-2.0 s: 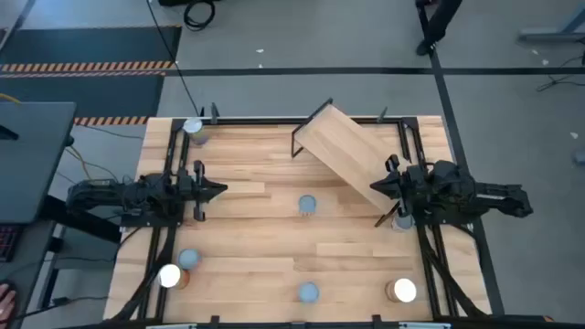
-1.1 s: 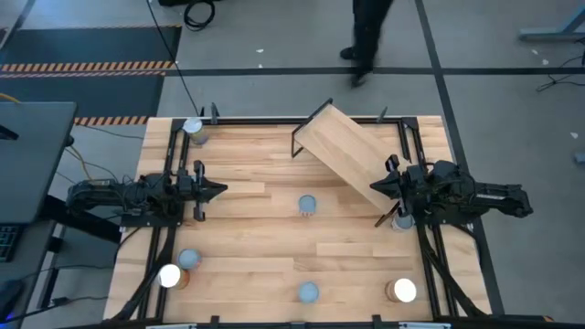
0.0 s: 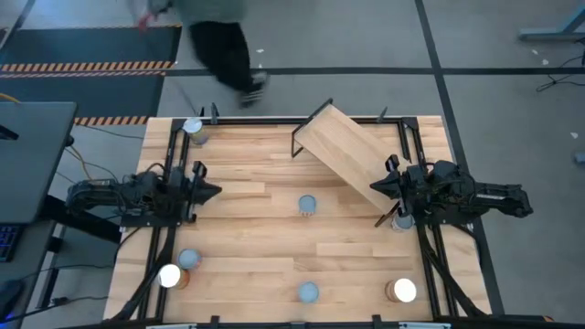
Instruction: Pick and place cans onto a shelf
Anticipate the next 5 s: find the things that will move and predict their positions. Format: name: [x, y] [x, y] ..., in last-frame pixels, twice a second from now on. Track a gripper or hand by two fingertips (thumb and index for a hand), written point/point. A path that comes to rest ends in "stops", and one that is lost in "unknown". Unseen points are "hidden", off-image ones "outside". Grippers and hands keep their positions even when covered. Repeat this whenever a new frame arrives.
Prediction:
robot's left gripper: [222, 190]/[222, 191] [229, 176]/[230, 179] [209, 165]/[215, 171] [211, 156]/[215, 161] [209, 149]/[214, 155] [200, 170]/[205, 163] [200, 183]/[208, 174] [201, 168]/[210, 161] [201, 163]/[213, 163] [182, 177]/[194, 182] [197, 155]/[211, 163]

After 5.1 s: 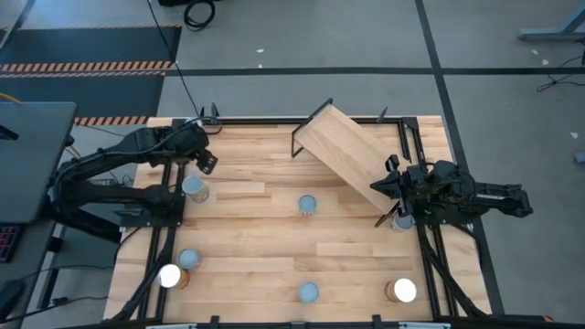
robot's left gripper: [194, 145]/[208, 154] [179, 159]/[194, 168] [186, 162]/[201, 169] [184, 177]/[199, 186] [190, 179]/[203, 189] [189, 176]/[203, 183] [195, 184]/[204, 188] [198, 186]/[203, 189] stops

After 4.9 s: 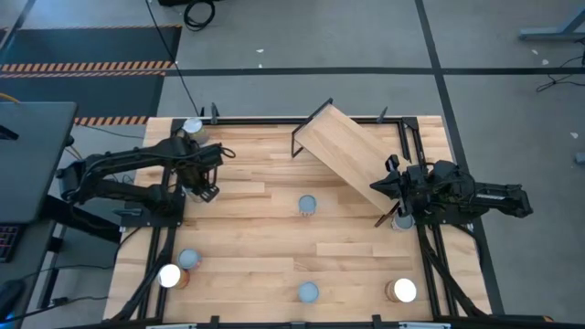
tin can with pale label: [196, 189] [196, 189] [196, 189] [205, 193] [227, 200] [227, 203] [234, 205] [232, 201] stops
robot's left gripper: [196, 189]/[200, 192] [197, 189]/[200, 192] [198, 190]/[198, 191] [208, 191]/[208, 191] [220, 192]/[220, 192] [225, 200]/[225, 201] [229, 197]/[231, 199] [229, 189]/[237, 191] [225, 175]/[230, 181] [210, 170]/[216, 176] [211, 190]/[226, 186]

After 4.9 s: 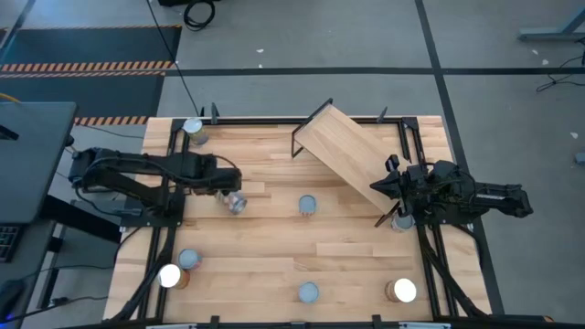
tin can with pale label: [232, 200] [232, 199] [234, 201] [234, 204] [246, 185] [263, 129] [302, 108] [316, 112] [318, 118] stops
robot's left gripper: [213, 188]/[225, 186] [209, 197]/[225, 184] [214, 202]/[227, 188] [219, 206]/[232, 192] [234, 182]/[246, 170] [260, 111]/[277, 115] [305, 85]/[318, 99] [321, 101]/[335, 113] [317, 102]/[332, 114] [317, 104]/[333, 116] [317, 95]/[334, 110]
robot's right gripper: [370, 185]/[370, 185] [370, 186]/[370, 185] [370, 185]/[370, 185] [370, 185]/[370, 185] [370, 185]/[370, 185] [370, 185]/[370, 185] [370, 185]/[370, 185] [369, 180]/[369, 180] [384, 160]/[384, 159] [386, 140]/[386, 139] [363, 135]/[364, 133]

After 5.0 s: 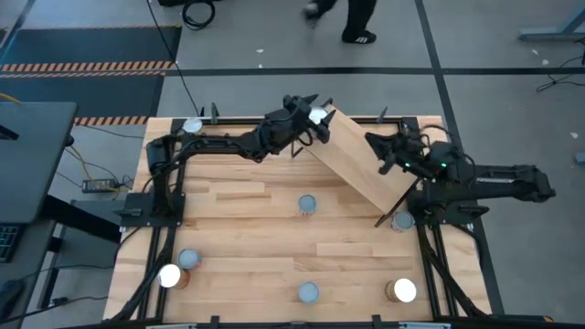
tin can with pale label: [317, 122] [317, 123] [320, 121] [327, 115] [332, 110] stops
robot's left gripper: [317, 95]/[334, 110] [273, 74]/[292, 87] [241, 77]/[262, 87] [241, 77]/[261, 87] [243, 75]/[262, 85] [248, 55]/[264, 65] [251, 57]/[265, 67] [247, 64]/[262, 77] [214, 83]/[233, 86] [199, 96]/[219, 96] [207, 86]/[227, 92]
robot's right gripper: [363, 135]/[364, 133] [320, 137]/[321, 136] [306, 129]/[308, 128] [320, 115]/[320, 115] [333, 106]/[333, 106] [328, 94]/[328, 94] [329, 103]/[329, 103] [343, 83]/[343, 83] [359, 77]/[359, 77] [361, 76]/[362, 75] [343, 86]/[351, 81]

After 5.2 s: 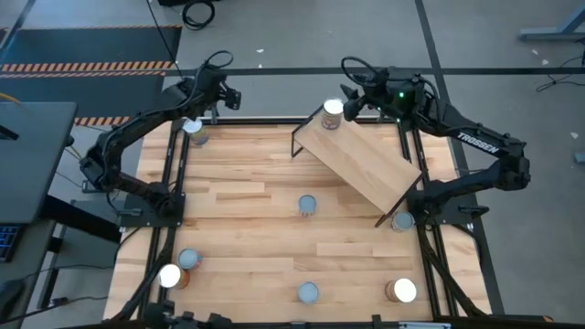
tin can with colourful label: [196, 131] [196, 131] [196, 131] [196, 131] [195, 134] [197, 139] [200, 143] [201, 143] [199, 145] [199, 147] [199, 151]
hand on the left: outside outside outside outside [206, 315]/[190, 309] [207, 317]/[191, 311] outside [177, 324]/[166, 311] [182, 320]/[172, 302] [186, 321]/[177, 304] [189, 326]/[178, 316]
robot's left gripper: [209, 88]/[230, 93] [211, 103]/[224, 104] [207, 113]/[215, 112] [185, 130]/[204, 117] [182, 133]/[197, 118] [189, 133]/[204, 119] [204, 114]/[223, 123] [211, 127]/[214, 145] [210, 134]/[212, 151] [209, 138]/[210, 155] [208, 147]/[210, 161]
robot's right gripper: [341, 85]/[353, 75] [336, 90]/[351, 70] [339, 102]/[352, 82] [331, 105]/[344, 85] [326, 103]/[339, 84] [326, 100]/[340, 82] [330, 100]/[344, 83] [333, 103]/[347, 86] [335, 106]/[349, 90] [336, 107]/[349, 89] [357, 96]/[371, 76]

